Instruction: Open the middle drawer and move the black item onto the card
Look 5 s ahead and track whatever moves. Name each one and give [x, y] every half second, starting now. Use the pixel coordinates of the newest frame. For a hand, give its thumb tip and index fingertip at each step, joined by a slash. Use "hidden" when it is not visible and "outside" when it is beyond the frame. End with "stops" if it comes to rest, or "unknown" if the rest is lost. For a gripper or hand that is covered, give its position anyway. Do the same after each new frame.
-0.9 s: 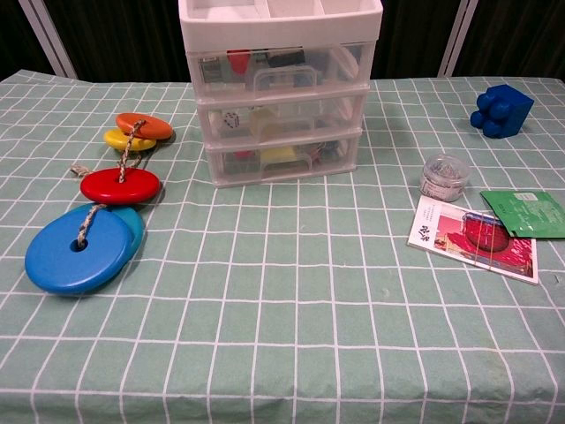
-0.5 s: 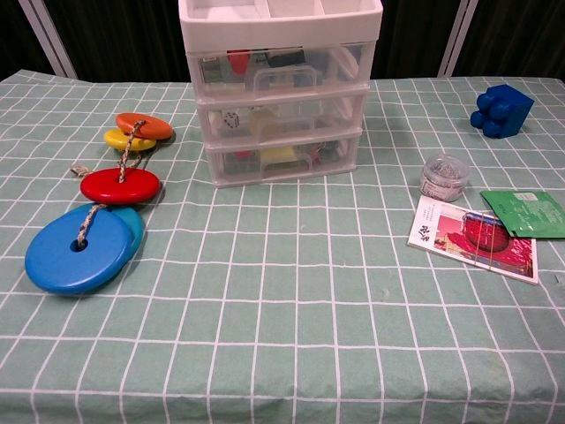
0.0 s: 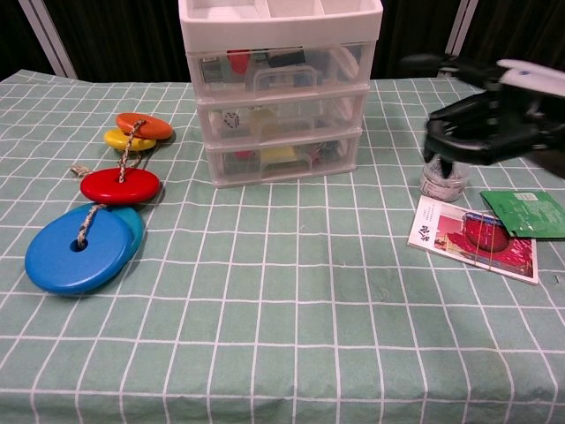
white plastic drawer cabinet: [281, 91] [281, 91] [272, 90] stops
clear plastic drawer: [280, 67] [280, 67] [273, 67] [268, 69] [269, 77] [269, 79] [269, 79] [269, 82] [269, 94] [272, 112] [277, 119]
black hand-crank music box: [285, 59] [285, 59] [281, 59] [277, 59] [278, 64] [278, 64] [278, 64] [279, 67] [281, 77] [285, 96] [287, 106]
red and yellow toy torch: [238, 58] [238, 58] [234, 58] [233, 58] [233, 63] [234, 64] [233, 64] [234, 67] [233, 75] [230, 90] [232, 100]
small gray labeled block: [211, 70] [211, 70] [205, 69] [202, 70] [203, 79] [203, 81] [203, 81] [202, 85] [200, 96] [198, 117] [200, 129]
black and silver robot hand: [430, 134]/[402, 63] [314, 120]/[295, 84] [266, 112]/[250, 89] [261, 111]/[242, 89] [266, 127]/[243, 101] [295, 172]/[270, 110] [354, 120]/[318, 43] [349, 110]/[314, 59] [344, 120]/[312, 101] [363, 153]/[319, 107] [382, 137]/[325, 50]

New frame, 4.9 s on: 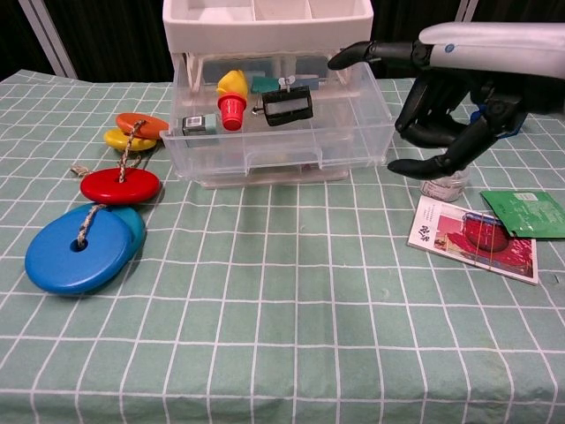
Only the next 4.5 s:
black hand-crank music box: [287, 106] [287, 107] [287, 108] [289, 110] [291, 106] [296, 59] [405, 142] [458, 200] [418, 207] [418, 207]
red and yellow toy torch: [232, 100] [231, 101] [232, 103] [232, 107] [233, 112] [234, 119] stops
black and silver robot hand: [389, 166]/[330, 65] [361, 57]/[312, 9] [332, 90]/[288, 46] [309, 121]/[275, 82] [301, 118]/[278, 90] [308, 73]/[281, 42] [414, 155]/[391, 127] [480, 218]/[448, 170] [473, 235]/[414, 143] outside

